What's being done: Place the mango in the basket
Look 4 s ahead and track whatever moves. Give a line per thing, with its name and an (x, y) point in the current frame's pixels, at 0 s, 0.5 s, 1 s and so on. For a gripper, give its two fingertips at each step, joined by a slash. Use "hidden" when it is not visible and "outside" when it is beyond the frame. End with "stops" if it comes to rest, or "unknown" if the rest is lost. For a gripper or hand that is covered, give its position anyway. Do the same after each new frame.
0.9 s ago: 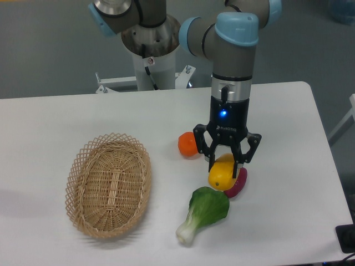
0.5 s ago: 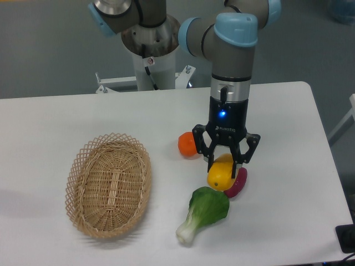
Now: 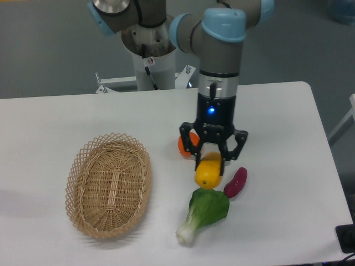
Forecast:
yellow mango: (210, 170) (165, 176) (128, 185) (111, 186) (104, 182) stops
gripper: (220, 173)/(201, 170) (178, 175)/(160, 172) (133, 189)/(117, 187) (115, 192)/(101, 189) (107, 188)/(94, 184) (110, 188)/(85, 179) (118, 187)/(91, 179) (175, 173)/(144, 169) (216, 153)/(184, 143)

